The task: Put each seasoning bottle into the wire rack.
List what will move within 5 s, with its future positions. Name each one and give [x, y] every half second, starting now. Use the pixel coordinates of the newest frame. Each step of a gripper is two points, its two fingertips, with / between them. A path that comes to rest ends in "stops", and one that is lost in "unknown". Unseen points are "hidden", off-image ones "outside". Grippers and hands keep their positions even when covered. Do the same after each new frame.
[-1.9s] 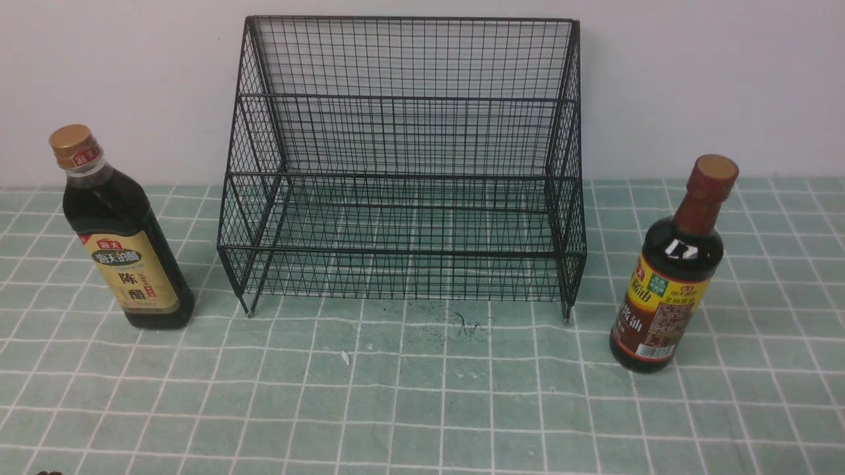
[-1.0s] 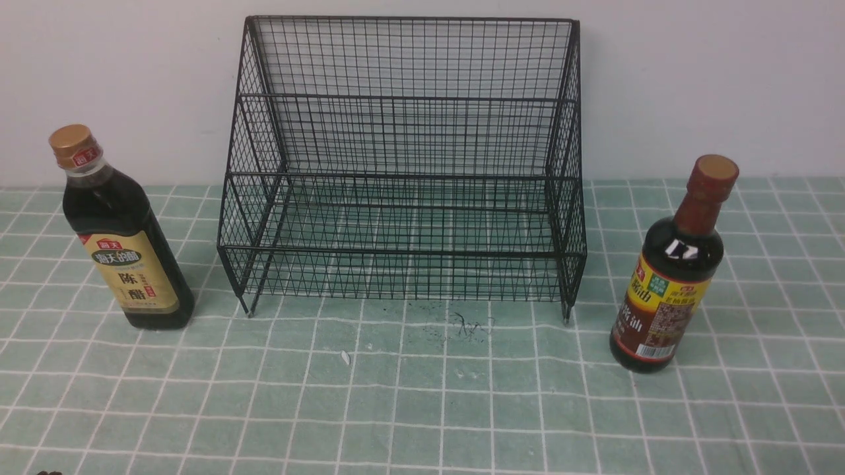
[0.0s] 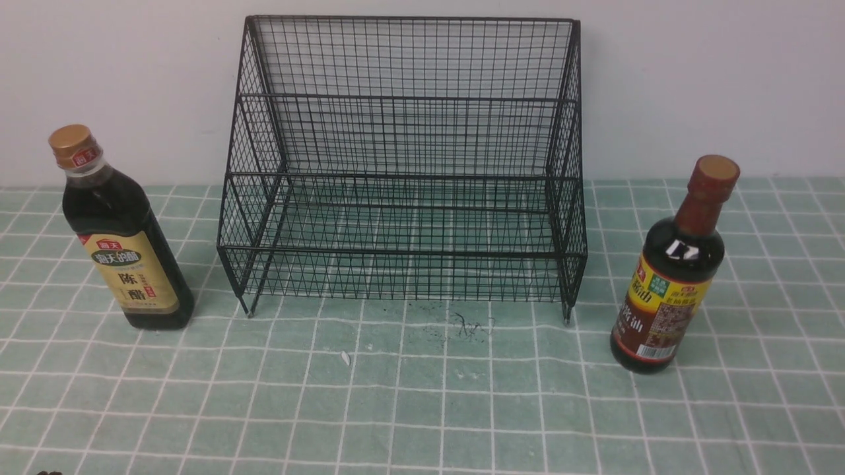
soy sauce bottle with brown neck: [672, 272] [672, 272] [672, 272] [672, 272] [672, 272] [677, 269] [678, 249] [600, 120] [558, 53] [558, 55] [542, 105]
robot's right gripper: outside outside [784, 156]/[827, 148] [697, 145]/[753, 135] [656, 171]/[710, 151] [672, 196]/[701, 187] [694, 152]/[719, 138] outside outside outside [506, 8]/outside

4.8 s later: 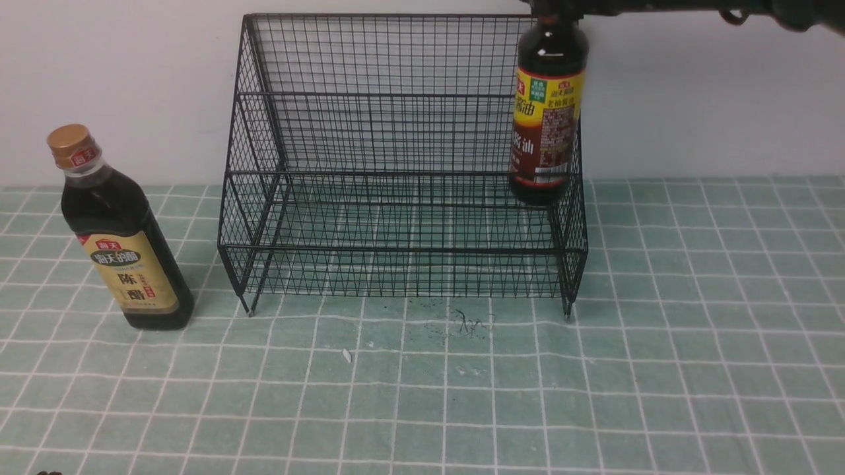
soy sauce bottle with brown neck: [549, 95] [530, 119] [511, 144] stops
robot's left gripper: outside outside outside outside outside outside outside outside outside outside [26, 449]/[26, 449]
robot's right gripper: outside [495, 68]/[514, 56] [496, 61]/[520, 44] outside outside outside outside outside stops

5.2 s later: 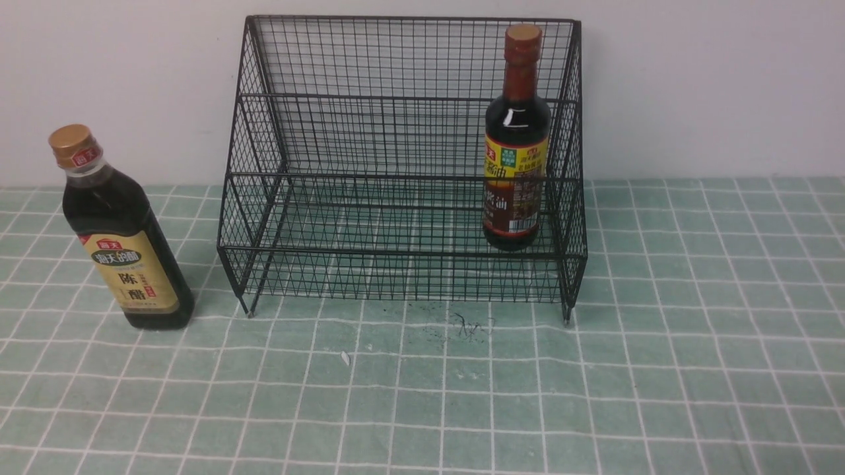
vinegar bottle with beige label: [123, 235] [123, 235] [123, 235] [122, 215] [121, 195] [142, 114] [215, 36] [271, 102] [293, 140] [305, 144] [306, 144]
robot's left gripper: outside outside outside outside/[44, 64] [34, 127]/[75, 119] outside outside outside [215, 9]/[255, 4] outside outside

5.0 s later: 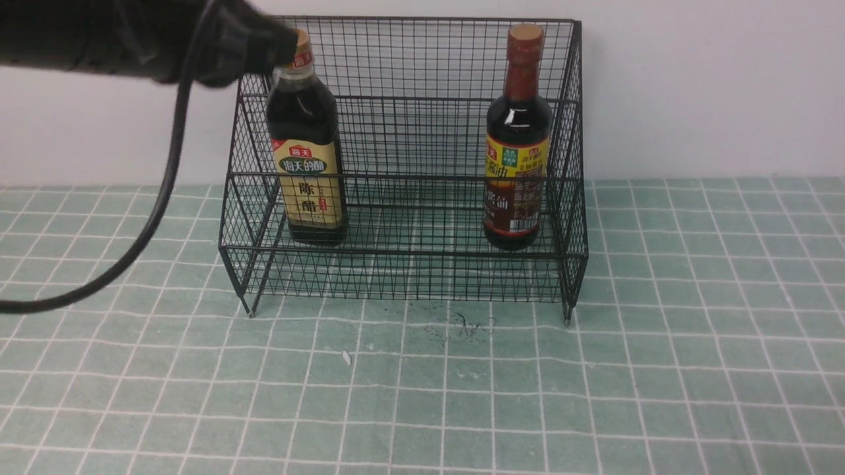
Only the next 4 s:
robot's left gripper: outside [159, 186]/[159, 186] [82, 271]/[82, 271] outside [45, 474]/[45, 474] outside stops

